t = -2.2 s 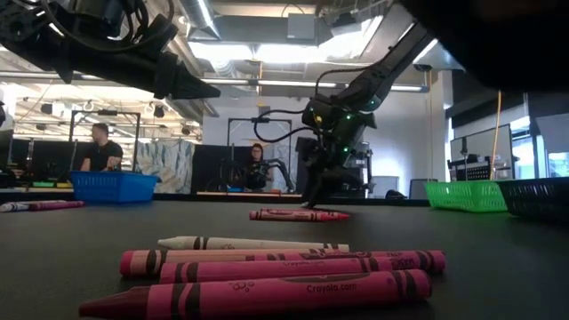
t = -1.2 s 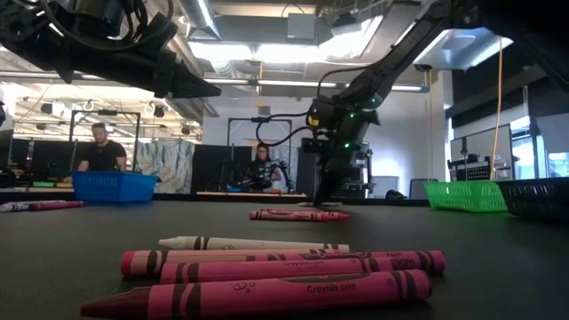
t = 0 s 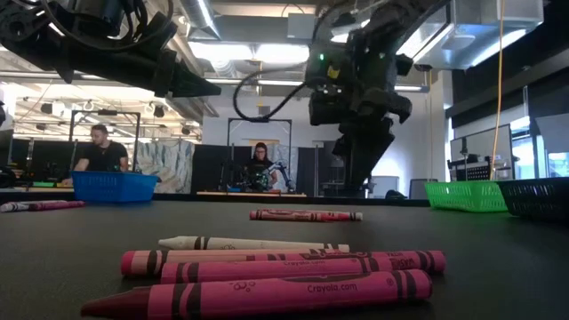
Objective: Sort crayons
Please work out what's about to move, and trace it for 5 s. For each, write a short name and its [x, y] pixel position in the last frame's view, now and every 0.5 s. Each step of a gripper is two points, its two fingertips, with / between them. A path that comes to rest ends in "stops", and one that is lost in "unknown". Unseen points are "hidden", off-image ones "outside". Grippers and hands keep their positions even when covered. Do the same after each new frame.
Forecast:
white crayon: [326, 215] [326, 215] [327, 215] [331, 215] [336, 209] [357, 184] [421, 153] [455, 161] [465, 171] hidden hidden
left gripper: [220, 92]/[220, 89] [220, 92]/[220, 89] [220, 92]/[220, 89] [220, 92]/[220, 89] [220, 92]/[220, 89] [220, 92]/[220, 89] [220, 92]/[220, 89] [220, 92]/[220, 89] [221, 91]/[221, 87] [227, 100]/[229, 95] [243, 128]/[247, 123]
right gripper: [357, 190]/[348, 188] [329, 195]/[322, 191] [337, 210]/[329, 205] [346, 214]/[336, 212] [347, 209]/[342, 206] [368, 188]/[364, 184] [427, 155]/[423, 152] [459, 163]/[455, 160] [452, 165]/[446, 162] [413, 147]/[406, 142] [376, 128]/[372, 122]

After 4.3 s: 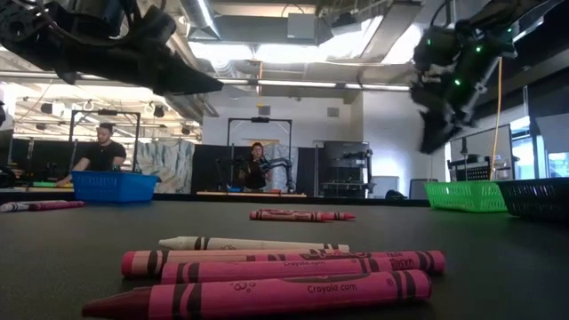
pink crayon: [290, 212] [290, 212] [290, 212] [290, 212] [290, 212] [290, 212] [289, 212] [286, 203] [259, 172] [208, 148] [169, 156]
left gripper: [221, 88]/[222, 84] [237, 117]/[240, 112] [252, 146]/[258, 140] [263, 174]/[272, 168] [262, 198]/[271, 195] [264, 212]/[273, 208] [266, 212]/[273, 209] [266, 203]/[271, 202] [240, 173]/[244, 171] [189, 150]/[193, 148] [151, 159]/[157, 157]
right gripper: [428, 154]/[420, 150] [390, 136]/[385, 130] [353, 118]/[351, 110] [324, 105]/[324, 96] [326, 112]/[325, 105] [327, 113]/[325, 106] [327, 114]/[325, 108] [327, 114]/[325, 108] [326, 109]/[324, 103] [324, 104]/[322, 97] [324, 105]/[322, 98]

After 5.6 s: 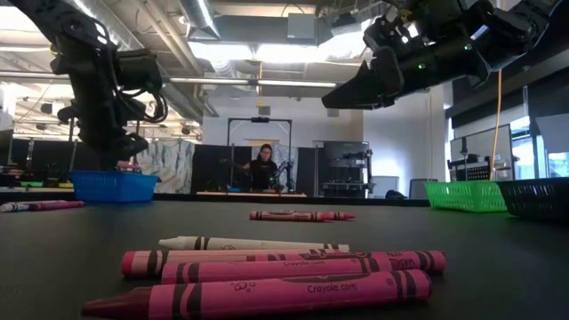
salmon-red crayon: [318, 216] [318, 216] [318, 216] [318, 216] [318, 216] [318, 216] [321, 216] [321, 211] [310, 186] [298, 161] [281, 117]
left gripper: [107, 171]/[114, 168] [133, 162]/[139, 159] [159, 154]/[164, 151] [199, 128]/[205, 123] [235, 146]/[242, 140] [268, 172]/[275, 166] [289, 196]/[297, 191] [302, 209]/[309, 206] [290, 186]/[296, 182] [278, 162]/[283, 159] [266, 125]/[270, 121]

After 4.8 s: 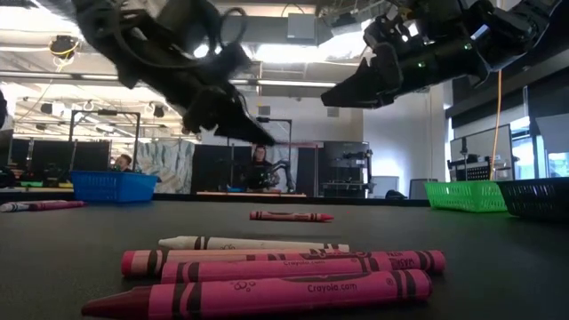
salmon-red crayon: [291, 144] [276, 73] [276, 27] [278, 21] [280, 21] [281, 21] [283, 22] [351, 50] [479, 105] [543, 153] hidden
left gripper: [270, 146]/[275, 143] [263, 81]/[266, 77] [264, 39]/[266, 35] [266, 33]/[268, 30] [269, 32]/[270, 29] [270, 31]/[272, 28] [270, 38]/[273, 34] [266, 93]/[268, 89] [266, 99]/[267, 95] stops
right gripper: [324, 104]/[322, 95] [320, 91]/[318, 80] [311, 54]/[308, 40] [299, 38]/[296, 25] [286, 26]/[284, 15] [276, 17]/[274, 9] [276, 21]/[275, 14] [344, 59]/[340, 54] [470, 107]/[465, 103] [531, 157]/[525, 155] [551, 184]/[544, 181]

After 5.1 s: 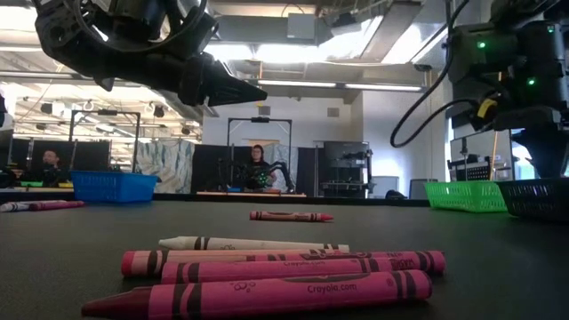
salmon-red crayon: [292, 216] [292, 216] [292, 216] [292, 216] [292, 216] [291, 216] [291, 216] [305, 210] [319, 205] [378, 178] [447, 146]
right gripper: [553, 187]/[546, 184] [551, 184]/[540, 180] [413, 135]/[406, 124] [340, 141]/[336, 129] [305, 160]/[301, 150] [294, 190]/[290, 180] [288, 222]/[284, 212] [302, 216]/[297, 208] [316, 210]/[311, 204] [374, 183]/[370, 178] [443, 150]/[439, 147]

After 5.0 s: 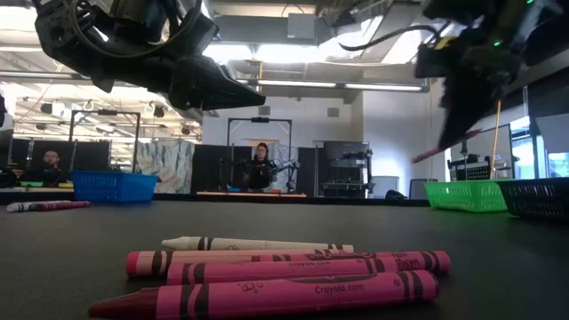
salmon-red crayon: [447, 146] [524, 138] [549, 151] hidden hidden hidden hidden hidden hidden hidden hidden
left gripper: [263, 103]/[266, 99] [263, 103]/[266, 99] [263, 103]/[266, 99] [263, 103]/[266, 99] [264, 102]/[266, 97] [256, 119]/[259, 115] [212, 136]/[218, 133] [161, 151]/[168, 150] [120, 165]/[130, 166] [94, 179]/[108, 179] [82, 194]/[100, 195]
right gripper: [443, 150]/[439, 147] [521, 145]/[516, 141] [553, 157]/[547, 155] [564, 176]/[556, 172] [526, 164]/[520, 159] [385, 128]/[382, 123] [346, 122]/[342, 117] [336, 124]/[333, 119] [331, 125]/[328, 121] stops

